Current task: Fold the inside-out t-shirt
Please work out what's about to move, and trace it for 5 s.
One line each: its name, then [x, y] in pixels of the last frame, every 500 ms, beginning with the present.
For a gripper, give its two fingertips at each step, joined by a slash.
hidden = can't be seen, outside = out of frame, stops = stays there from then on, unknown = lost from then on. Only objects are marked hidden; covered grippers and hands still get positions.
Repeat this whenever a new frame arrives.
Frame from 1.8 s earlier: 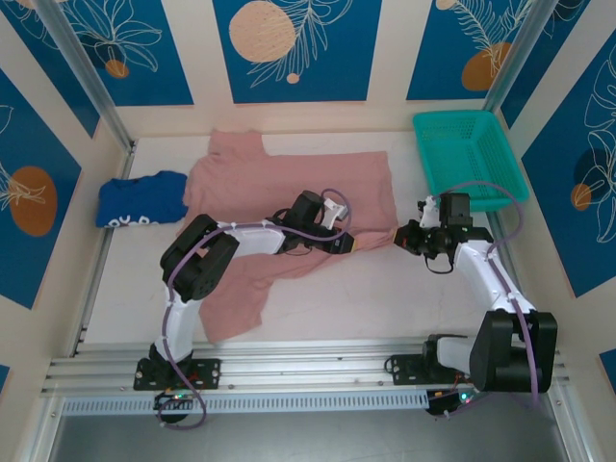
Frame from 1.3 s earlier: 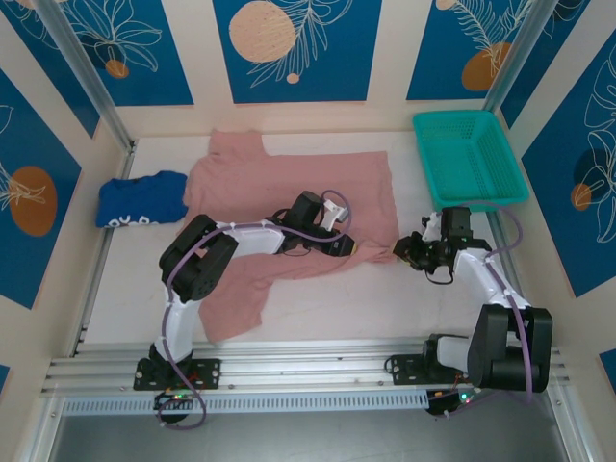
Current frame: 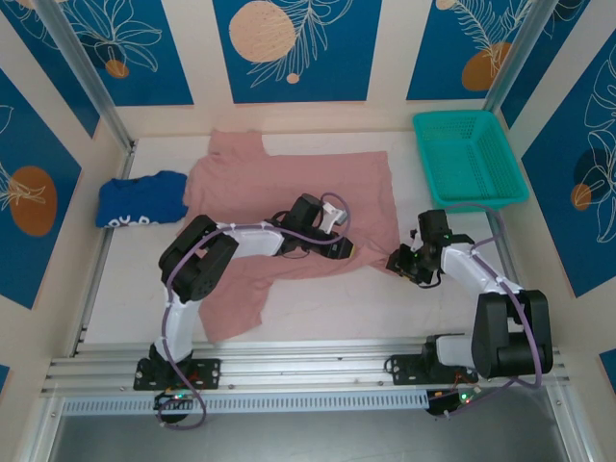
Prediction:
pink t-shirt: [277, 222] [277, 222] [277, 222] [277, 222] [275, 221] [275, 220] [277, 217] [278, 214] [282, 210] [280, 223] [279, 212]
robot's left gripper: [347, 248]/[353, 251] [347, 248]/[354, 251] [345, 251]/[352, 253] [342, 245]/[350, 248] [268, 250]/[283, 251] [203, 323]/[220, 317] [206, 335]/[219, 330] [216, 312]/[216, 312] [141, 173]/[141, 172] [39, 109]/[40, 109] [134, 62]/[134, 62]
robot's right gripper: [391, 268]/[401, 273] [391, 267]/[398, 271] [391, 263]/[399, 267] [397, 257]/[398, 258] [389, 235]/[390, 235] [384, 229]/[385, 229] [385, 228]/[385, 228] [387, 227]/[387, 227] [427, 160]/[428, 160] [492, 124]/[493, 124] [482, 103]/[483, 103]

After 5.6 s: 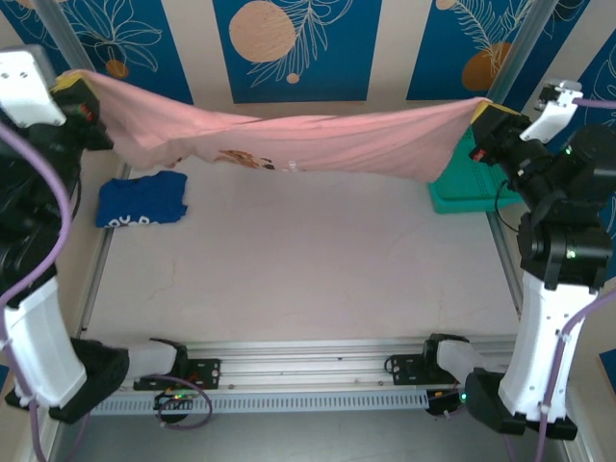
pink t-shirt: [279, 140] [268, 188] [297, 223] [294, 228] [294, 228] [294, 228] [294, 228] [293, 228] [293, 226] [299, 219] [299, 219]
robot's left gripper: [81, 75]/[81, 75] [58, 76]/[58, 76] [188, 82]/[188, 82] [218, 130]/[240, 126] [232, 212]/[254, 206] [234, 226]/[256, 221] [232, 232]/[255, 227] [214, 301]/[236, 297] [256, 294]/[275, 291] [288, 258]/[307, 258] [254, 296]/[269, 296]
robot's right gripper: [484, 104]/[485, 104] [503, 116]/[504, 116] [423, 105]/[424, 105] [377, 146]/[388, 148] [397, 249]/[411, 256] [406, 270]/[421, 279] [411, 276]/[417, 279] [414, 266]/[415, 266] [413, 261]/[413, 261] stops

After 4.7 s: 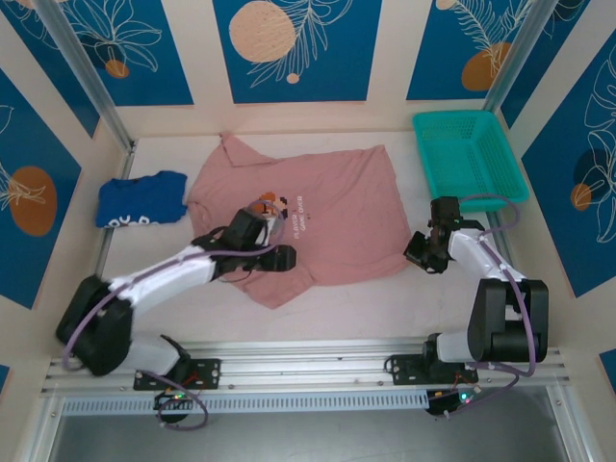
pink t-shirt: [299, 219] [299, 219] [299, 219] [299, 219] [299, 219] [300, 214] [303, 201] [302, 191] [296, 183] [290, 176] [277, 187]
robot's left gripper: [272, 259]/[294, 260] [249, 308]/[266, 307] [253, 305]/[265, 304] [253, 304]/[265, 304] [265, 288]/[276, 288] [264, 295]/[273, 295] [253, 276]/[253, 276] [183, 170]/[183, 170] [76, 114]/[76, 114] [165, 104]/[165, 104] [95, 123]/[95, 123]
robot's right gripper: [413, 260]/[413, 260] [412, 259]/[413, 260] [413, 257]/[413, 258] [413, 257]/[413, 258] [412, 257]/[413, 258] [412, 257]/[413, 258] [412, 242]/[412, 242] [434, 164]/[435, 164] [500, 146]/[501, 146] [454, 130]/[455, 131] [487, 140]/[488, 140]

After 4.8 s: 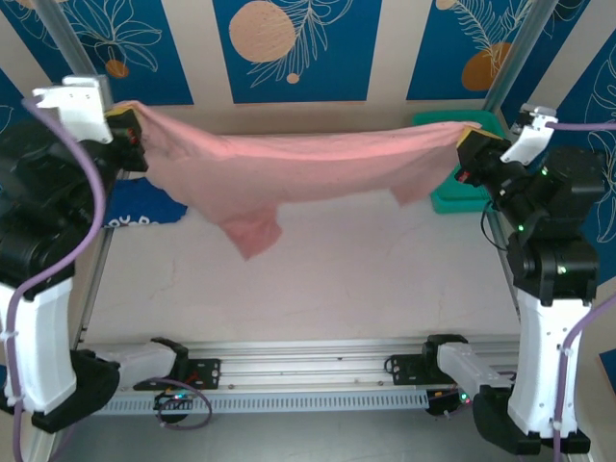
pink t-shirt: [287, 171] [262, 210] [271, 212] [281, 214] [291, 217] [291, 217] [291, 217] [291, 217] [291, 217] [294, 219] [297, 222]
robot's left gripper: [128, 107]/[128, 107] [42, 134]/[42, 134] [174, 95]/[174, 95] [224, 132]/[245, 129] [207, 170]/[232, 162] [212, 227]/[236, 219] [204, 237]/[229, 229] [205, 306]/[227, 300] [213, 329]/[228, 325] [219, 325]/[219, 325] [216, 316]/[216, 316]
robot's right gripper: [469, 130]/[469, 130] [518, 156]/[519, 156] [460, 120]/[461, 120] [384, 139]/[397, 143] [384, 205]/[401, 210] [408, 253]/[423, 261] [410, 257]/[416, 260] [413, 253]/[413, 253] [413, 251]/[413, 251] [414, 249]/[414, 250] [420, 263]/[420, 264]

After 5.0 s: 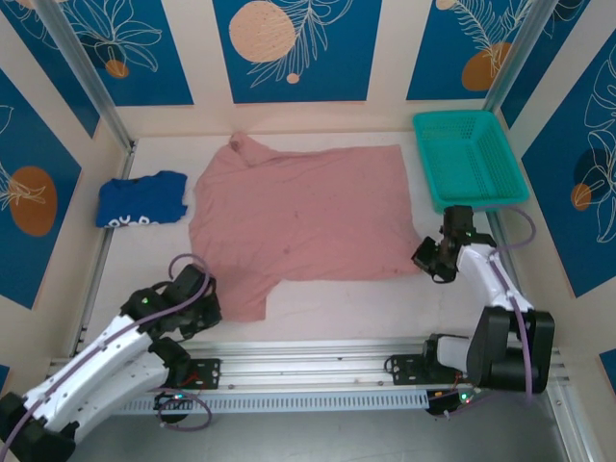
pink t-shirt: [297, 222] [301, 217] [304, 211] [306, 206] stops
robot's left gripper: [216, 316]/[216, 316] [211, 300]/[211, 300] [218, 245]/[218, 245] [215, 212]/[215, 212] [215, 200]/[215, 200] [217, 191]/[217, 191] [221, 188]/[221, 188] [213, 186]/[230, 179] [217, 222]/[234, 214] [219, 241]/[235, 233] [218, 243]/[234, 236]
robot's right gripper: [420, 264]/[421, 264] [425, 258]/[425, 259] [418, 235]/[419, 235] [417, 228]/[417, 228] [416, 222]/[416, 222] [415, 222]/[415, 223] [412, 213]/[414, 214] [403, 202]/[413, 206] [335, 233]/[345, 234] [334, 217]/[343, 218] [350, 202]/[360, 204]

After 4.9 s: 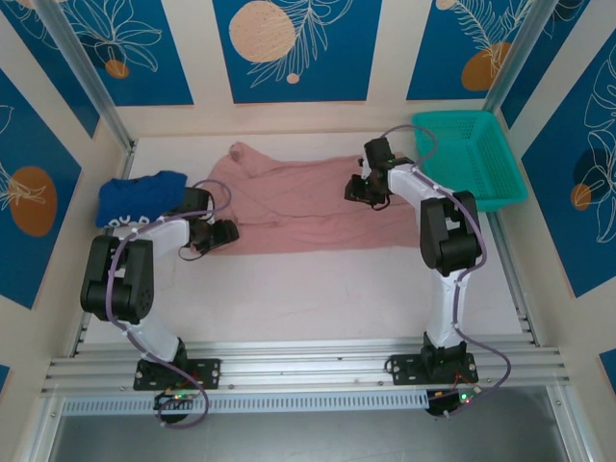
pink t-shirt: [306, 203] [307, 205] [312, 213] [317, 220] [317, 220] [317, 220] [317, 220] [317, 220] [317, 220] [316, 225] [316, 242]
robot's left gripper: [218, 244]/[234, 237] [215, 245]/[232, 238] [218, 264]/[235, 257] [214, 257]/[229, 247] [214, 262]/[226, 253] [214, 263]/[226, 254] [213, 263]/[226, 254] [212, 263]/[225, 254] [218, 243]/[234, 234] [225, 257]/[242, 249] [212, 250]/[230, 241]
robot's right gripper: [348, 197]/[357, 199] [355, 231]/[365, 233] [368, 250]/[379, 252] [267, 234]/[279, 228] [245, 238]/[256, 231] [252, 236]/[255, 233] [275, 208]/[277, 207] [315, 206]/[324, 208] [379, 230]/[396, 236] [391, 246]/[411, 254] [381, 254]/[402, 261]

